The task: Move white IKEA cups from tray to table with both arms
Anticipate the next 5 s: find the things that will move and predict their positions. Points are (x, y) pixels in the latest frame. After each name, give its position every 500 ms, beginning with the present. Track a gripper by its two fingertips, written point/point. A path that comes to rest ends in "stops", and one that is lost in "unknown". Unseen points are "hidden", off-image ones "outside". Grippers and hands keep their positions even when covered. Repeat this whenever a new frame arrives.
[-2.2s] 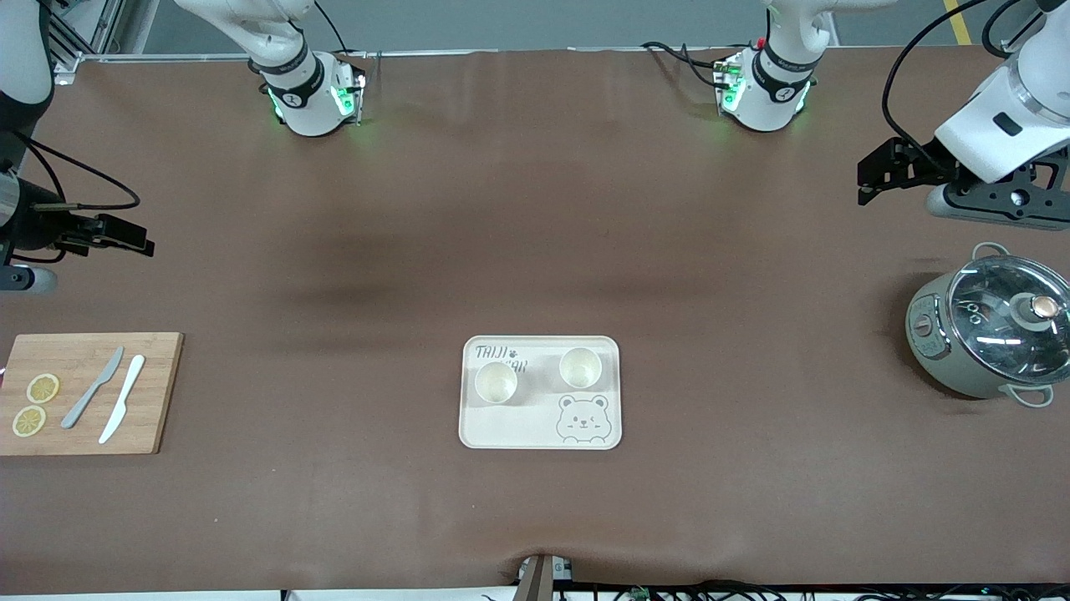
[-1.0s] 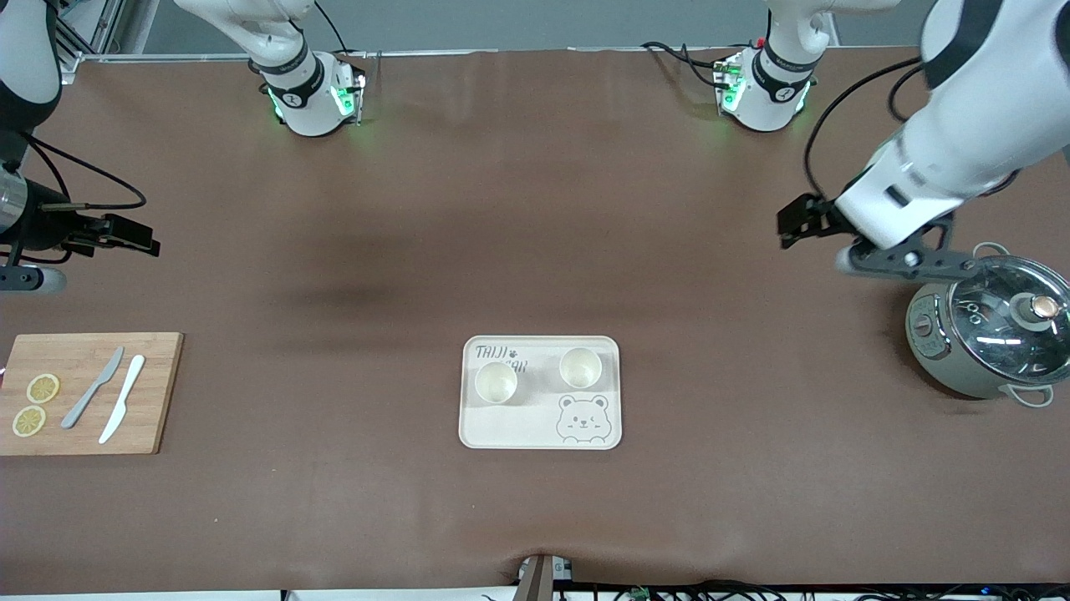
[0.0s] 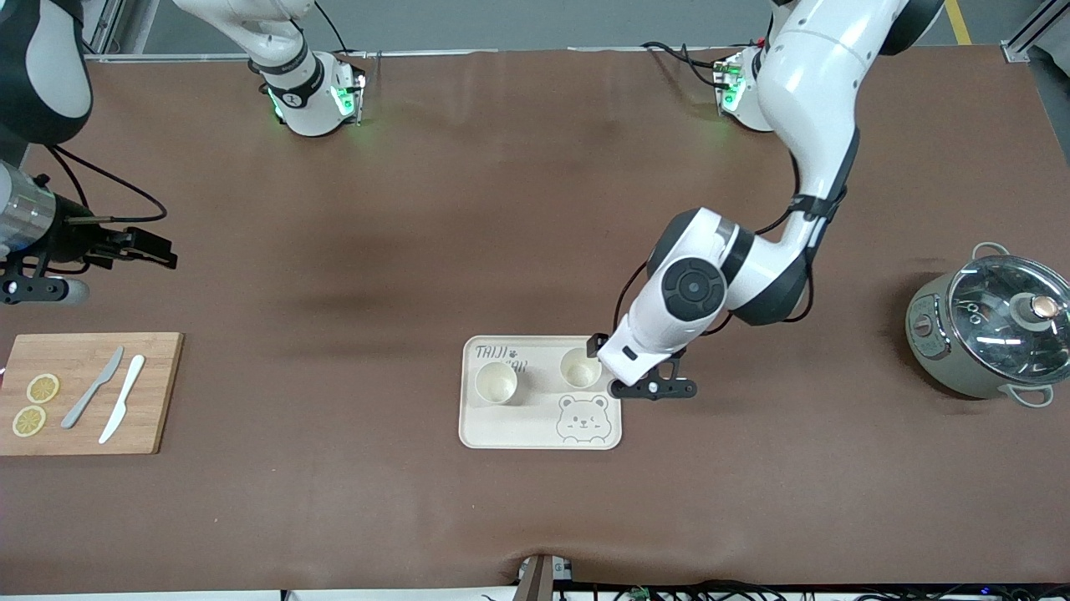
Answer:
white cup: (580, 367) (580, 367) (580, 367) (580, 367) (580, 367) (582, 368) (591, 365) (622, 345) (700, 314) (753, 296) (754, 286)
robot's left gripper: (600, 358)/(650, 358) (586, 371)/(633, 370) (576, 380)/(622, 377) (576, 380)/(622, 377) (577, 377)/(623, 374) (591, 377)/(608, 375) (600, 376)/(601, 376) (635, 344)/(636, 343) (727, 311)/(729, 311) (781, 299)/(783, 299) (771, 292)/(773, 292)
robot's right gripper: (115, 264)/(174, 263) (169, 282)/(227, 285) (231, 317)/(282, 325) (317, 339)/(364, 352) (372, 348)/(417, 364) (429, 374)/(471, 389) (443, 375)/(484, 389) (456, 375)/(497, 386) (459, 376)/(499, 387) (462, 377)/(499, 387) (474, 382)/(490, 386)

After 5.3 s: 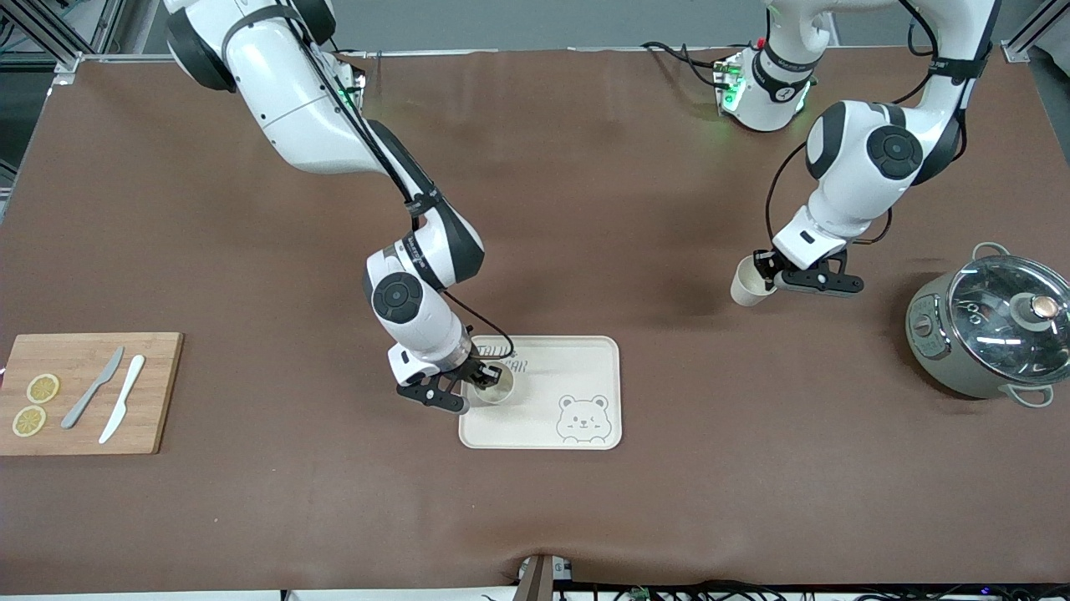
white cup: (492, 382) (491, 383) (486, 388) (459, 394) (374, 377) (288, 356) (241, 356) (248, 363) (255, 370) (260, 374) (263, 377)
white cup: (754, 280) (762, 289) (766, 297) (766, 303) stops
robot's left gripper: (768, 288)/(770, 288) (773, 297)/(775, 297) (780, 304)/(782, 304) (777, 310)/(779, 310) (777, 311)/(779, 312) (774, 314)/(780, 315) (770, 314)/(808, 322) (777, 295)/(823, 305) (814, 273)/(867, 280) (815, 270)/(875, 271) (871, 220)/(940, 220)
robot's right gripper: (479, 383)/(486, 385) (481, 384)/(483, 385) (479, 390)/(480, 390) (454, 401)/(456, 401) (358, 370)/(361, 370) (271, 358)/(273, 358) (217, 362)/(219, 361) (235, 370)/(237, 370) (242, 378)/(245, 378) (248, 382)/(250, 382) (252, 384)/(254, 384)

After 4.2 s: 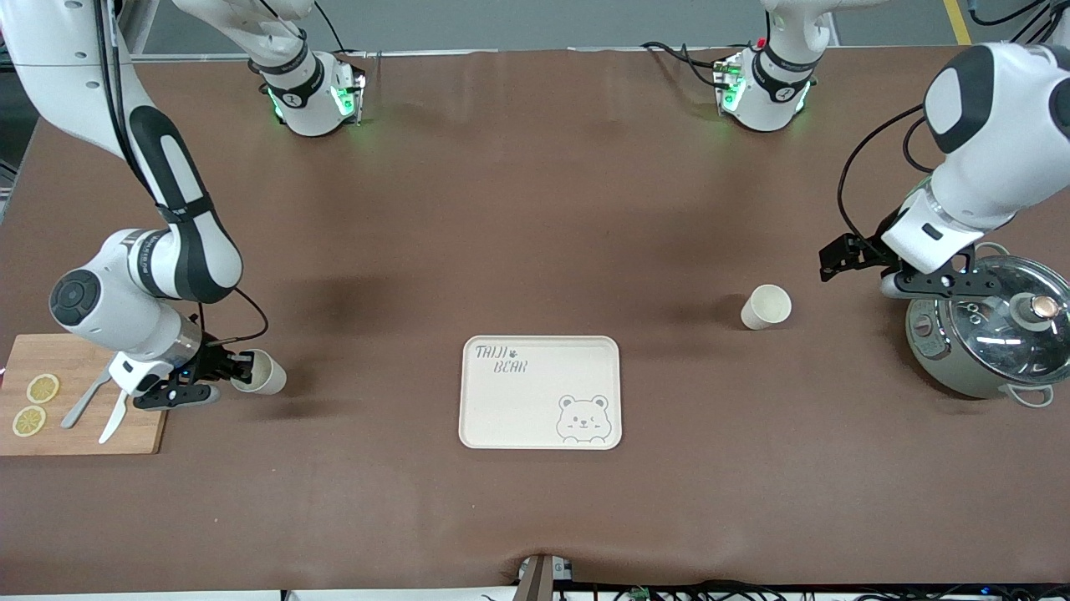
robot's left gripper: (824, 277)/(880, 280) (834, 255)/(898, 256) (884, 207)/(955, 207) (916, 177)/(992, 185) (923, 199)/(999, 204) (928, 199)/(1009, 207) (911, 191)/(989, 200) (906, 186)/(982, 196) (892, 183)/(966, 197) stops
robot's right gripper: (245, 379)/(247, 379) (250, 383)/(252, 382) (254, 386)/(256, 385) (255, 387)/(258, 387) (241, 388)/(271, 385) (223, 386)/(267, 380) (192, 379)/(238, 371) (136, 346)/(188, 337) (49, 286)/(112, 277) outside/(67, 240) outside/(54, 226)

